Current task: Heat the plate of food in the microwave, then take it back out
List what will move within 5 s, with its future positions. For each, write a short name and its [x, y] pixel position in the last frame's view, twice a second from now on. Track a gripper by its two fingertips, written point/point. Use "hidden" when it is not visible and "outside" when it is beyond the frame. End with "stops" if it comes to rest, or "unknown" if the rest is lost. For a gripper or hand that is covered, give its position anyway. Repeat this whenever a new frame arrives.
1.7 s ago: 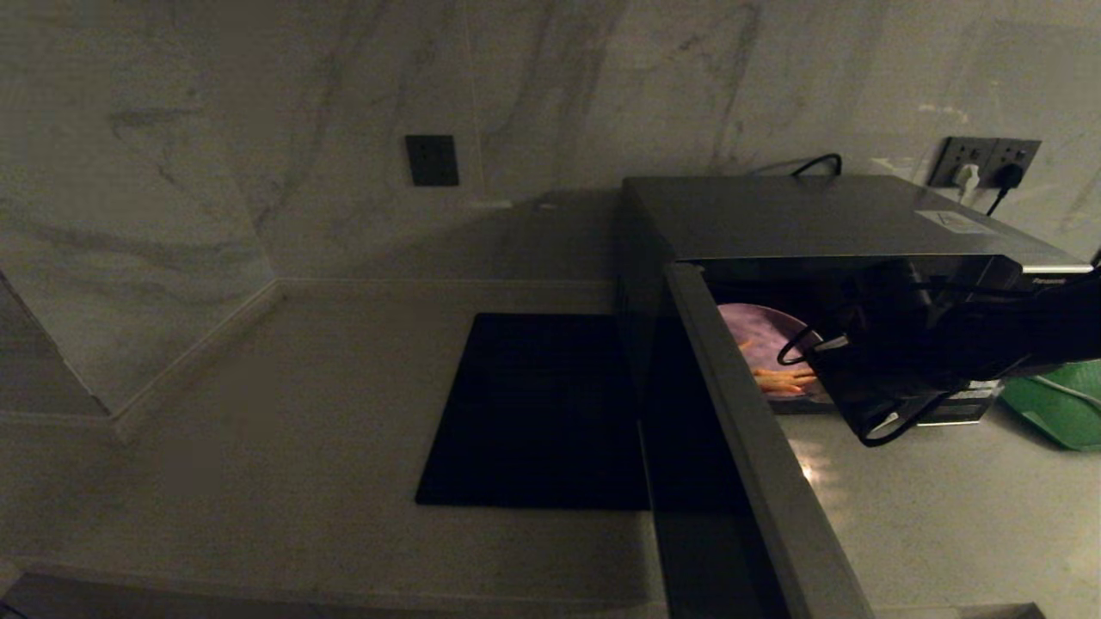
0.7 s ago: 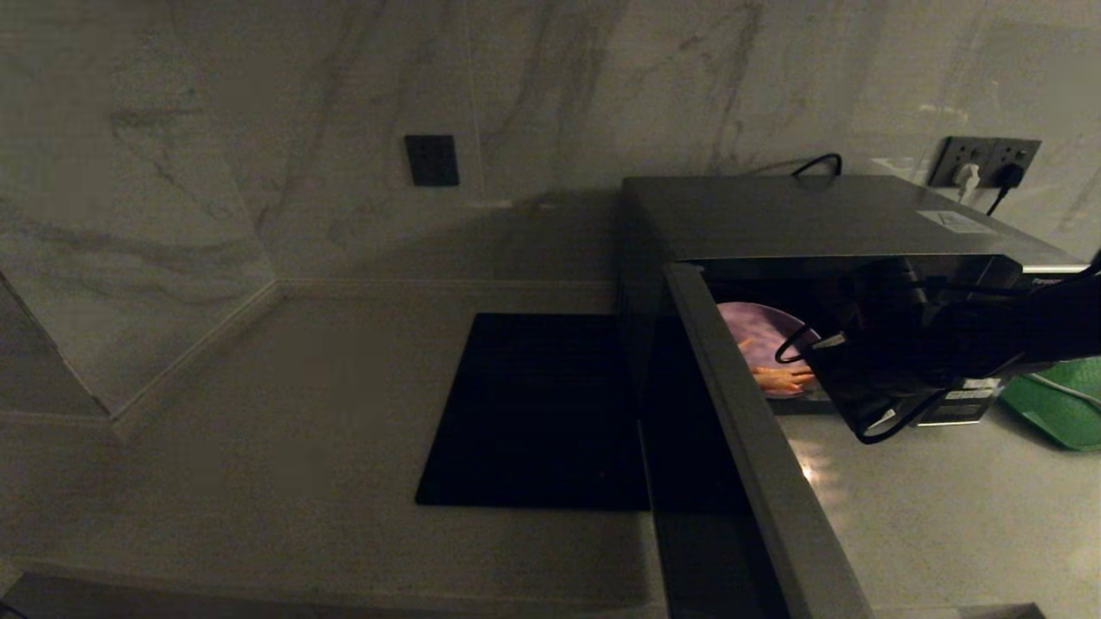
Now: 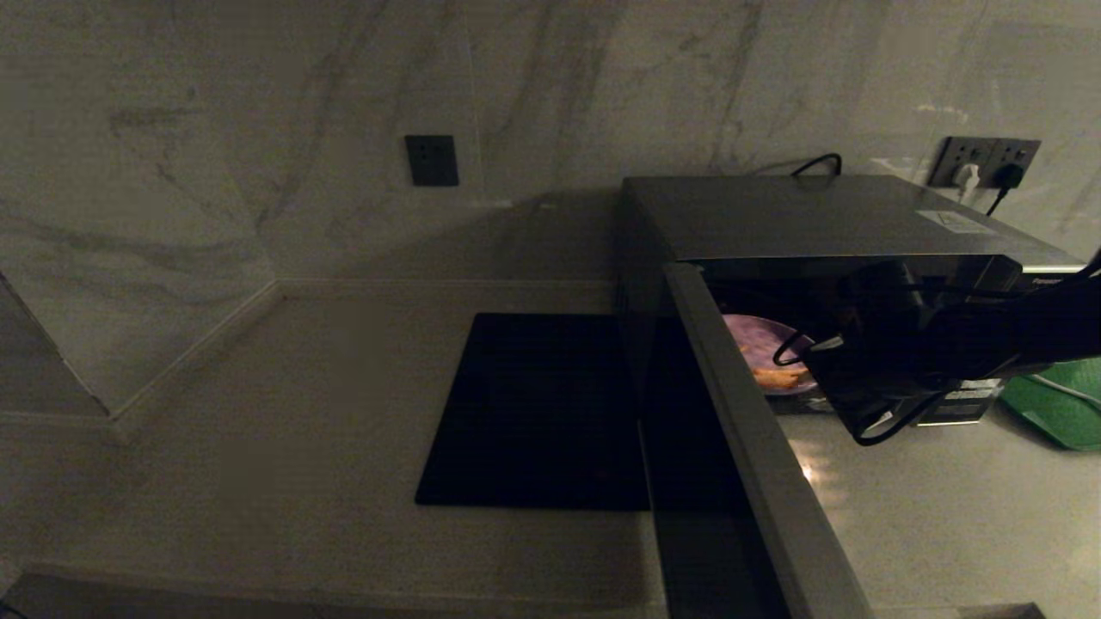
robot's right gripper: [804, 387]/[815, 404] [798, 367]/[827, 412] [829, 363]/[867, 420] [895, 391]/[946, 452] [1079, 429]/[1081, 430] outside outside outside [1063, 344]/[1066, 345] [957, 361]/[959, 362] [909, 462]/[911, 462]

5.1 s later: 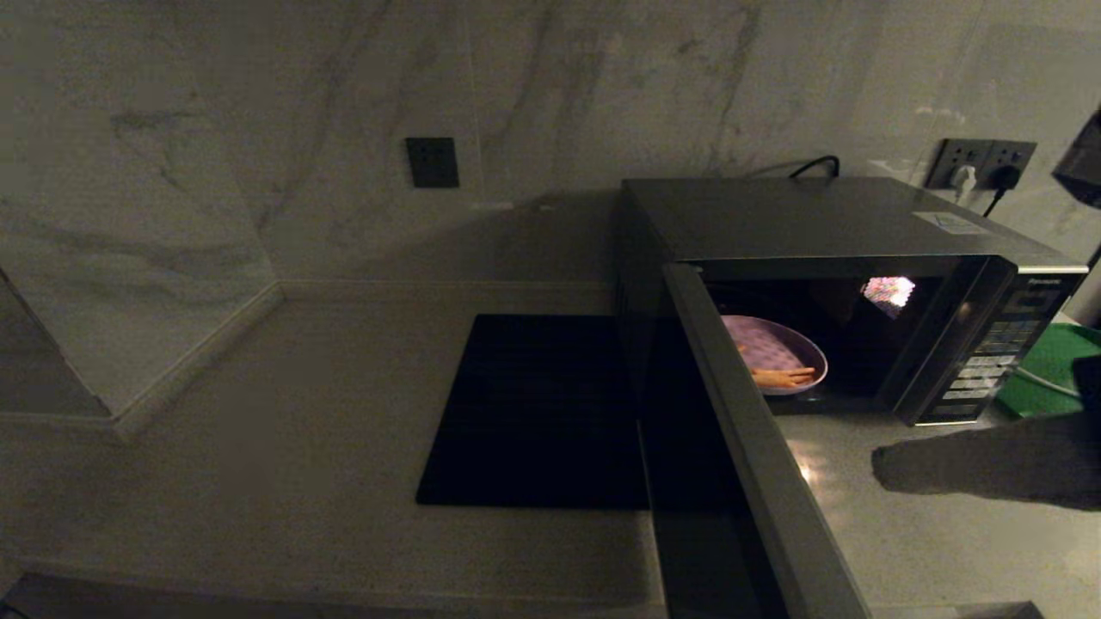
black and silver microwave door: [733, 478] [733, 478] [733, 478] [733, 478] [741, 478] [755, 478] [775, 476] [803, 469] [831, 454] [846, 425] [836, 384]
robot's right gripper: [893, 468]/[896, 468] [799, 504]/[803, 503] [761, 529]/[764, 528] [748, 552]/[752, 551] [755, 552]/[759, 551] [778, 541]/[781, 540] [799, 508]/[803, 507] [837, 495]/[841, 495] [880, 440]/[883, 441] [916, 398]/[920, 399] [946, 365]/[949, 366]

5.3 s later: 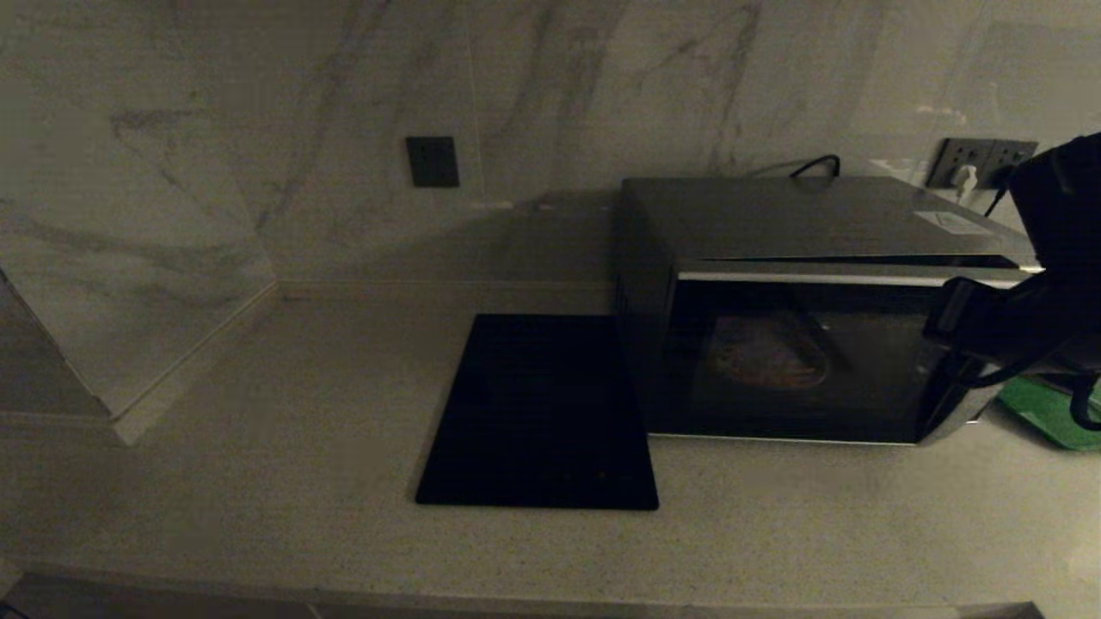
robot's right gripper: [954, 345]/[957, 346] [943, 320]/[945, 321] [939, 314]/[941, 315] [926, 305]/[928, 306] [918, 304]/[920, 305] [910, 310]/[912, 311] [904, 303]/[906, 304] [986, 302]/[988, 303] outside outside outside

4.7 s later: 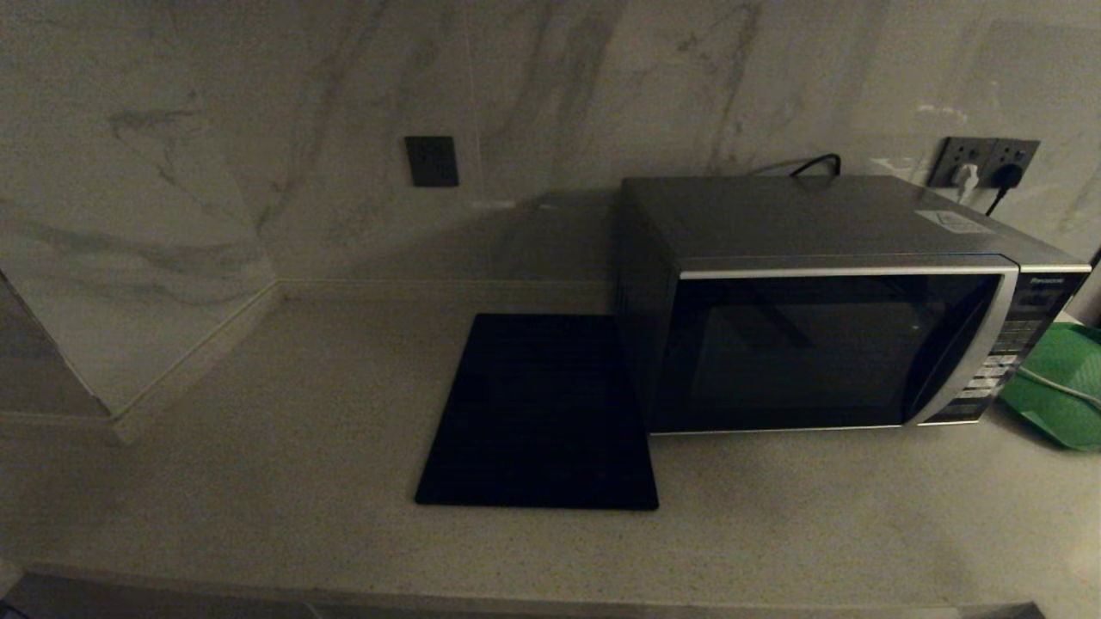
robot's right gripper: outside [1086, 487]/[1087, 489] [1032, 428]/[1032, 430] [1011, 436]/[1011, 438] [987, 435]/[987, 437] [984, 421]/[984, 423] [976, 416]/[976, 418] [970, 413]/[970, 415] [960, 416]/[960, 417] [956, 418]/[956, 420] [1071, 422]/[1071, 424]

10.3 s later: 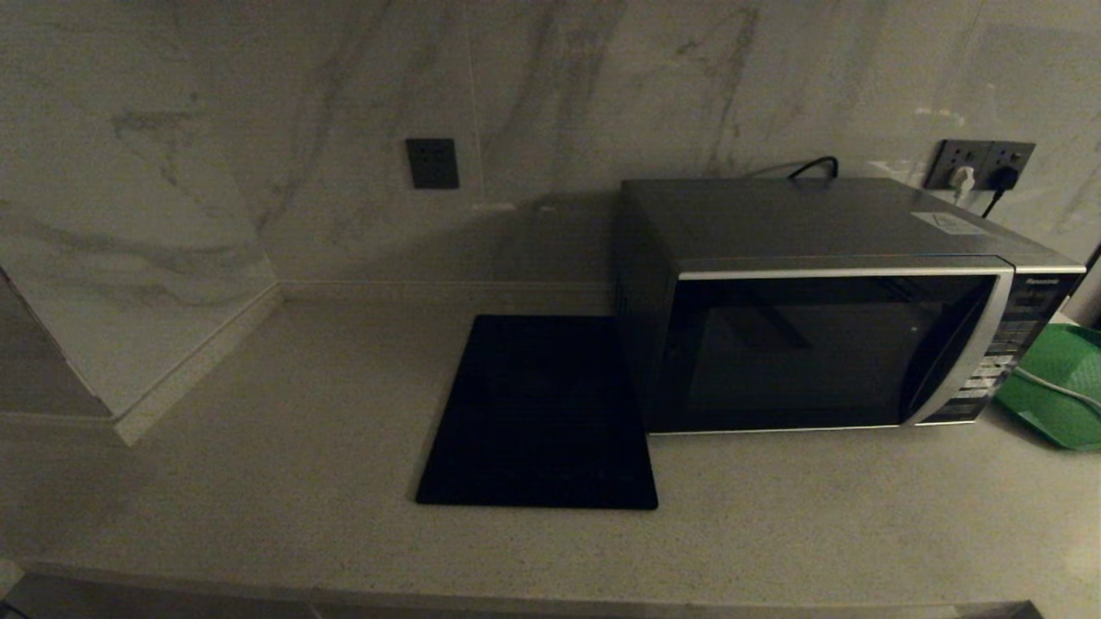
robot's right gripper: outside outside outside outside outside outside [1064, 369]/outside [1030, 355]/outside [947, 356]/[1071, 371] [929, 351]/[1045, 367] [935, 357]/[1044, 376]

